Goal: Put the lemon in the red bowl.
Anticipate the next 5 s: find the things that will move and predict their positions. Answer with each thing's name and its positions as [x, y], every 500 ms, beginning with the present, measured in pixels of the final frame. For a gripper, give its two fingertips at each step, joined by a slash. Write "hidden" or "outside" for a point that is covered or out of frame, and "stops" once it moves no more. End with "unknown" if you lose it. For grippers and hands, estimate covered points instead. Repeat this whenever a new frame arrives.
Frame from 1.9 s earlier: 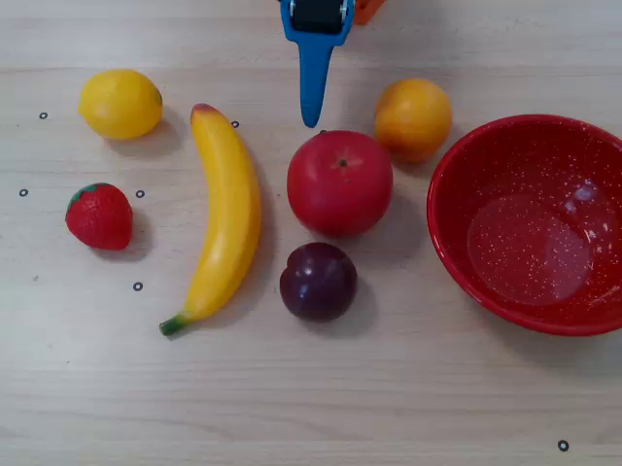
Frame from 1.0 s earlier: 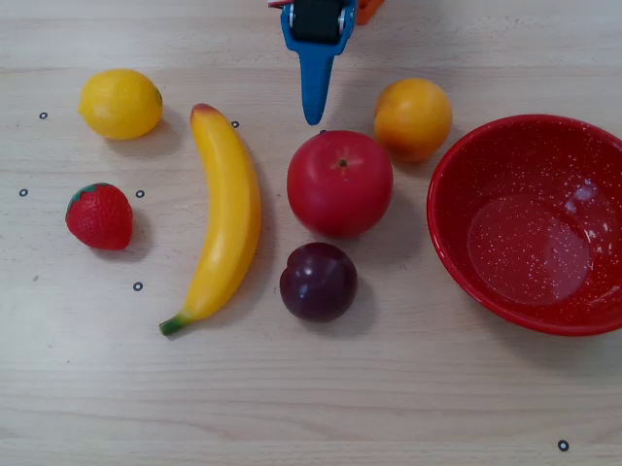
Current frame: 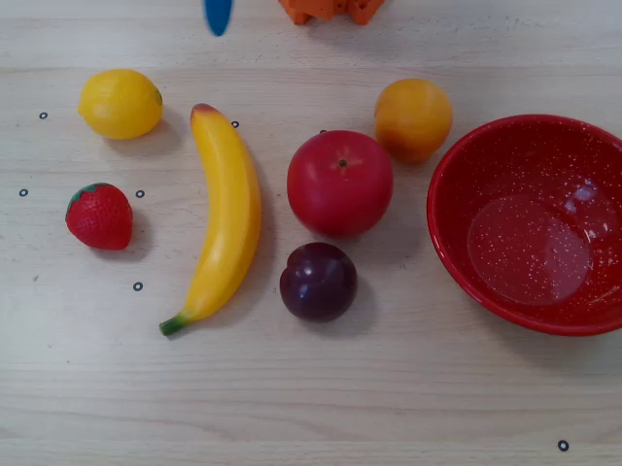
blue gripper: [218, 34]/[221, 31] [147, 58]/[154, 50] [110, 54]/[116, 46] [107, 88]/[123, 36] [104, 118]/[129, 32] [106, 133]/[126, 50] [107, 148]/[122, 69] [124, 164]/[129, 82] [131, 175]/[133, 89] [126, 177]/[132, 88] [125, 177]/[132, 88]

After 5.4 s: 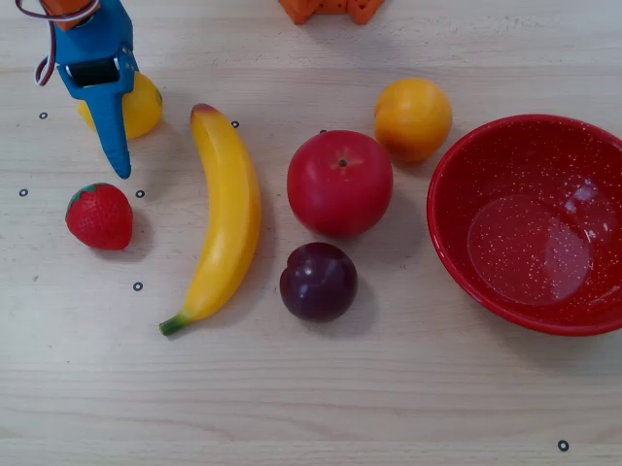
yellow lemon: [121, 104] [121, 103] [120, 102] [122, 90] [135, 67] [195, 57] [394, 81] [526, 144] [539, 186] [557, 251] [554, 252]
blue gripper: [124, 177]/[132, 88] [132, 169]/[133, 88] [134, 157]/[132, 85] [133, 139]/[132, 69] [143, 121]/[146, 49] [198, 119]/[203, 40] [411, 143]/[388, 59] [572, 187]/[500, 120] [593, 217]/[508, 173] [611, 230]/[518, 194] [545, 178]/[518, 165]

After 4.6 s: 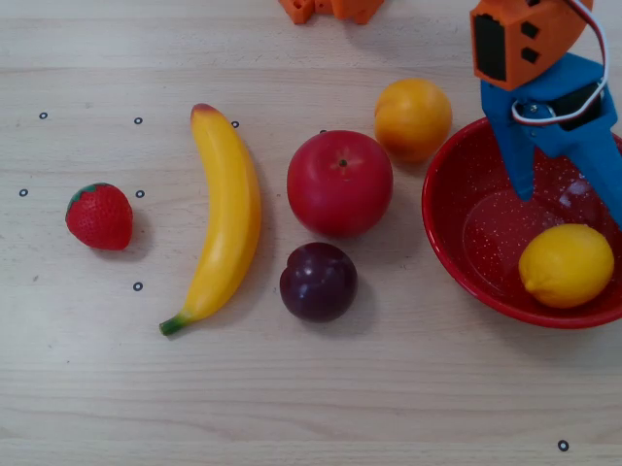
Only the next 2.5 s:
yellow lemon: [566, 266] [551, 249] [566, 256] [556, 255] stops
blue gripper: [620, 231]/[525, 198] [526, 165]/[516, 157] [362, 101]/[359, 93] [327, 132]/[327, 125] [325, 129]/[326, 123] [323, 127]/[324, 121]

